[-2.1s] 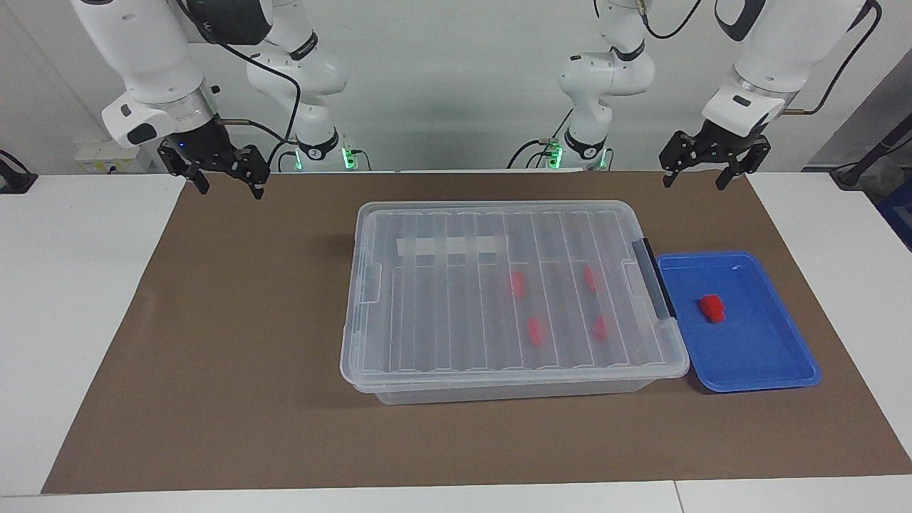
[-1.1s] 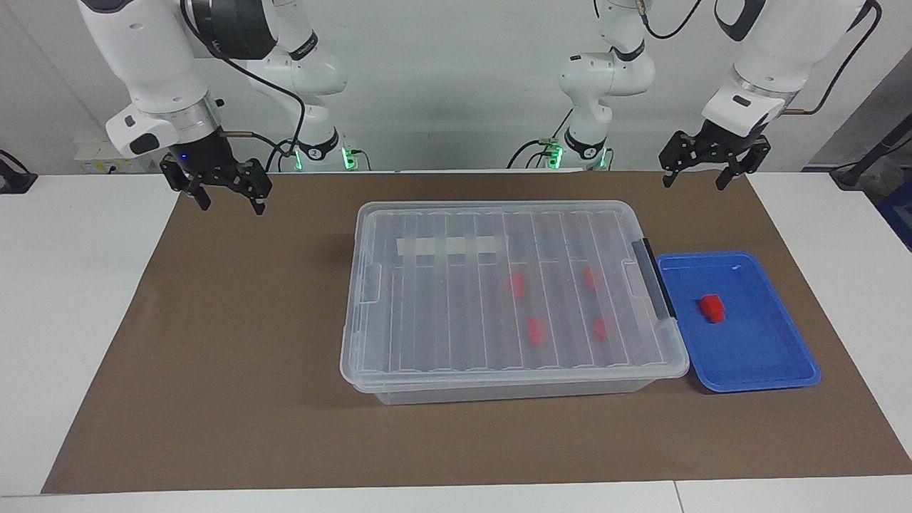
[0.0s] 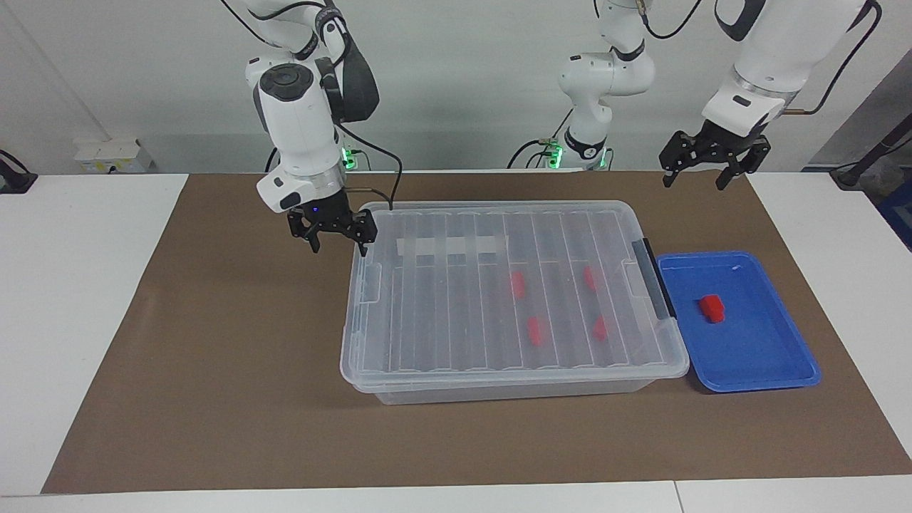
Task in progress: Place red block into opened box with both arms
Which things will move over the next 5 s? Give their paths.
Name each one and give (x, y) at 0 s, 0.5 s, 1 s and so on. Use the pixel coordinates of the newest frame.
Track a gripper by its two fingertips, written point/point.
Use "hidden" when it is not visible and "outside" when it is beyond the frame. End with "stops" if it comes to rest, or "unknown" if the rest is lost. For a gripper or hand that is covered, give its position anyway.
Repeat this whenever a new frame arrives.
clear plastic box lid: (504, 286) (504, 286) (504, 286) (503, 286) (503, 286) (500, 286) (472, 288) (432, 288) (405, 288) (391, 288) (389, 288)
robot's left gripper: (670, 184)/(719, 185) (670, 184)/(719, 185) (670, 184)/(719, 185) (670, 184)/(719, 185) (670, 184)/(719, 185) (670, 184)/(719, 185) (667, 183)/(717, 185) (671, 183)/(720, 185) (691, 183)/(740, 183) stops
robot's right gripper: (318, 250)/(362, 253) (316, 252)/(359, 256) (311, 248)/(354, 252) (309, 248)/(353, 252) (317, 250)/(361, 252) (317, 248)/(360, 251) (290, 247)/(334, 249) (251, 251)/(297, 249) (225, 254)/(271, 247) (215, 256)/(261, 246) (213, 255)/(261, 245)

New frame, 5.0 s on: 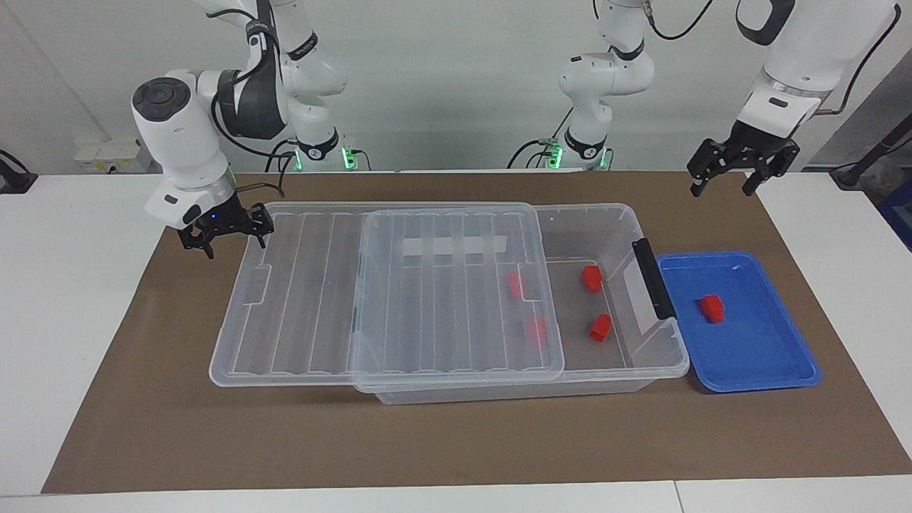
red block: (711, 308) (711, 308) (711, 308) (711, 308) (712, 308) (717, 306) (708, 287) (679, 249) (603, 264) (587, 278) (569, 300)
robot's left gripper: (697, 191)/(745, 190) (715, 251)/(759, 247) (701, 293)/(738, 287) (694, 306)/(729, 301) (697, 307)/(728, 305) (705, 308)/(719, 307) (737, 264)/(752, 263) (675, 244)/(689, 240) (590, 262)/(603, 258) (573, 283)/(586, 280) (558, 301)/(571, 298)
robot's right gripper: (213, 255)/(261, 245) (234, 236)/(283, 235) (225, 208)/(276, 213) (218, 192)/(269, 198) stops

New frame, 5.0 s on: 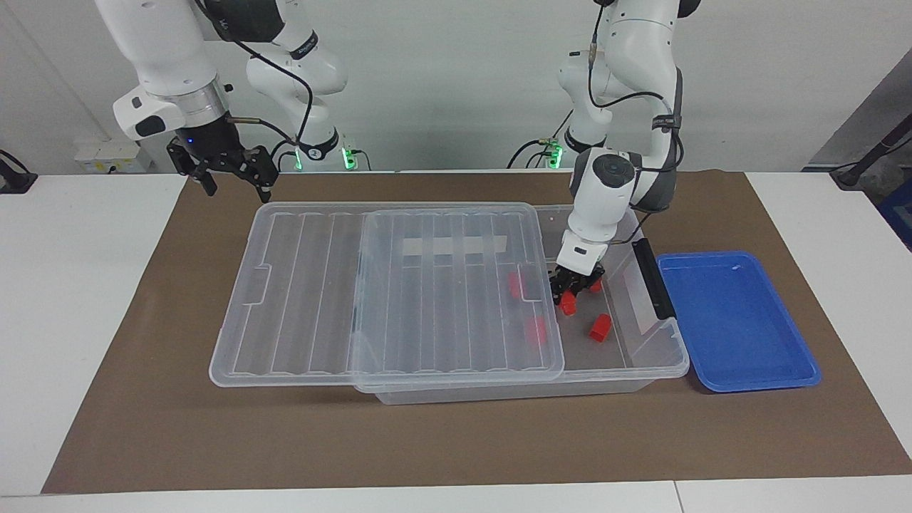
clear plastic box lid: (389, 288) (389, 288) (389, 288) (389, 288) (389, 288) (389, 288) (389, 288) (389, 288) (393, 288) (429, 288) (470, 287)
robot's left gripper: (557, 303)/(570, 300) (554, 309)/(566, 306) (553, 311)/(565, 308) (547, 311)/(571, 306) (551, 302)/(579, 296) (587, 260)/(618, 252) (677, 236)/(713, 231) (733, 225)/(779, 222) (692, 223)/(742, 225) (702, 209)/(755, 211) (706, 200)/(756, 196)
robot's right gripper: (215, 192)/(265, 198) (215, 192)/(265, 198) (215, 192)/(265, 198) (202, 193)/(251, 202) (196, 229)/(240, 238) (198, 254)/(224, 259) (194, 268)/(215, 271) (211, 271)/(211, 271) (231, 275)/(232, 275) (268, 273)/(269, 273) (320, 267)/(320, 267)

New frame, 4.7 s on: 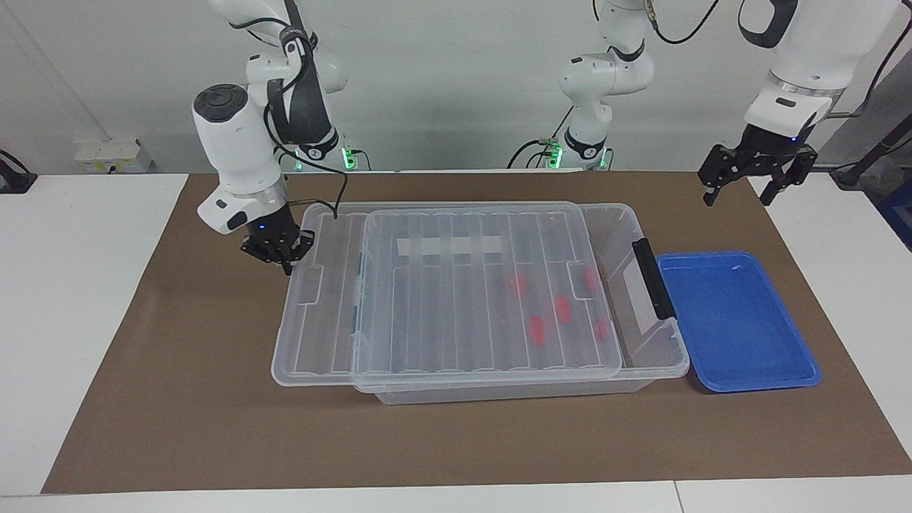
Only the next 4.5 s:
clear plastic box lid: (445, 288) (482, 286) (493, 286) (496, 286) stops
robot's right gripper: (290, 272)/(290, 271) (327, 265)/(328, 264) (340, 261)/(341, 261) (343, 260)/(343, 260) (345, 260)/(345, 260) (343, 254)/(343, 254) (277, 246)/(293, 246) (211, 220)/(261, 222) (189, 201)/(239, 204) (197, 192)/(249, 197)

